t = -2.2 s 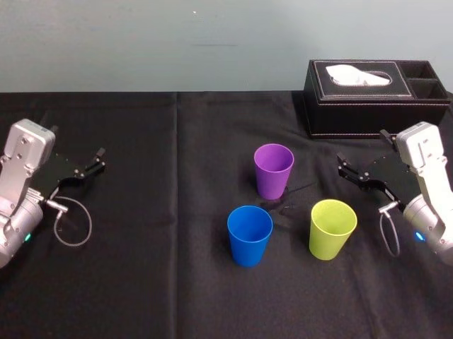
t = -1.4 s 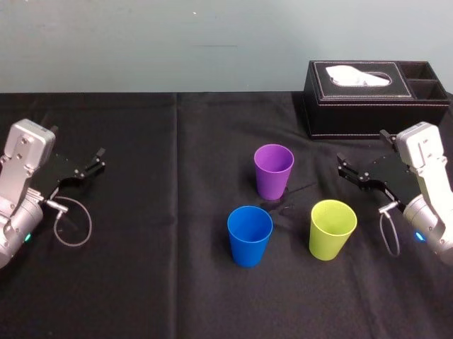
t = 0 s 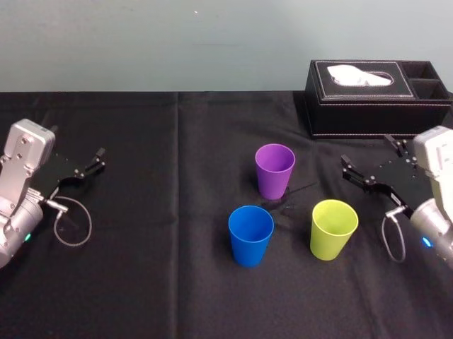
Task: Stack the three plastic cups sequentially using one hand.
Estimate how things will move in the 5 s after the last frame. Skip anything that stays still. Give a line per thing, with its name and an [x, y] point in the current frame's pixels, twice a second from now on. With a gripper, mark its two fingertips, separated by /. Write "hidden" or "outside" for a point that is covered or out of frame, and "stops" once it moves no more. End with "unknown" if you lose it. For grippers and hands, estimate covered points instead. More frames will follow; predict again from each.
lime green plastic cup: [332, 229] [332, 229] [332, 229] [332, 229] [332, 229] [332, 229] [332, 229] [333, 227] [339, 220] [345, 213] [340, 180]
robot's right gripper: [344, 155]/[384, 138] [365, 176]/[403, 157] [372, 234]/[406, 206] [347, 260]/[378, 229] [330, 250]/[361, 220] [316, 239]/[346, 210] [310, 235]/[338, 206] [313, 231]/[335, 208] [314, 230]/[335, 208] [325, 215]/[350, 194] [322, 181]/[349, 162]

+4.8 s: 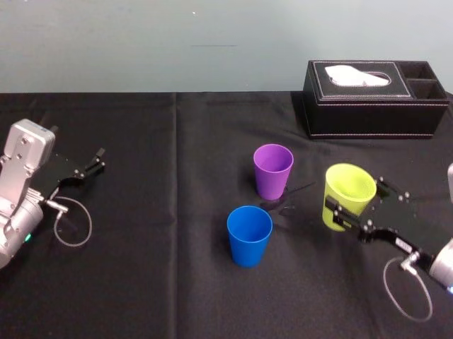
lime green plastic cup: [348, 196] [328, 156] [299, 126] [282, 128] [278, 135] [277, 144] [275, 158] [274, 165] stops
robot's right gripper: [328, 196]/[354, 177] [307, 156]/[334, 137] [279, 127]/[306, 108] [262, 127]/[288, 108] [259, 139]/[283, 120] [260, 147]/[283, 128] [257, 148]/[286, 126] [256, 150]/[288, 125] [265, 150]/[299, 126] [299, 172]/[333, 146] [304, 219]/[334, 190]

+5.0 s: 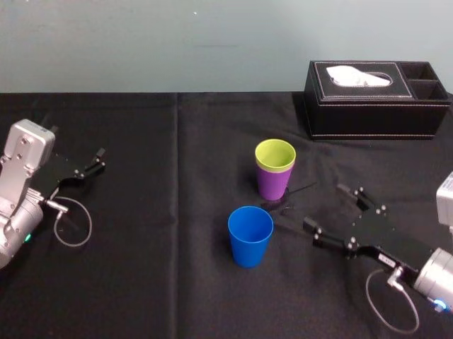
blue plastic cup: [249, 234] [249, 234] [249, 234] [249, 234] [250, 232] [251, 230] [251, 230] [264, 220] [294, 182] [306, 137] [292, 120]
robot's right gripper: [304, 219]/[334, 190] [279, 251]/[305, 216] [259, 253]/[283, 216] [237, 249]/[260, 213] [232, 242]/[256, 208] [235, 237]/[253, 212] [235, 237]/[253, 212] [244, 229]/[264, 205] [279, 188]/[303, 164] [286, 140]/[312, 119] [271, 123]/[296, 104]

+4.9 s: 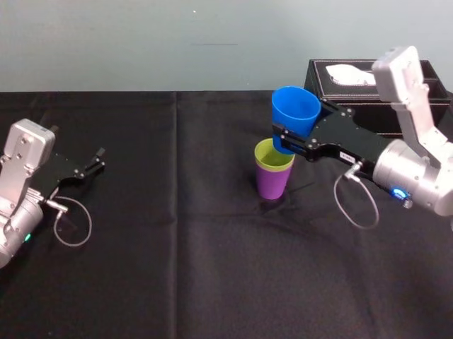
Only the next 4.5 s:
blue plastic cup: [294, 119] [281, 127] [278, 139] [276, 154] [275, 161] stops
robot's right gripper: [274, 122]/[299, 102] [262, 130]/[285, 111] [261, 145]/[283, 127] [261, 146]/[284, 126] [258, 148]/[288, 123] [268, 142]/[300, 117] [323, 138]/[360, 118] [349, 162]/[386, 146] stops

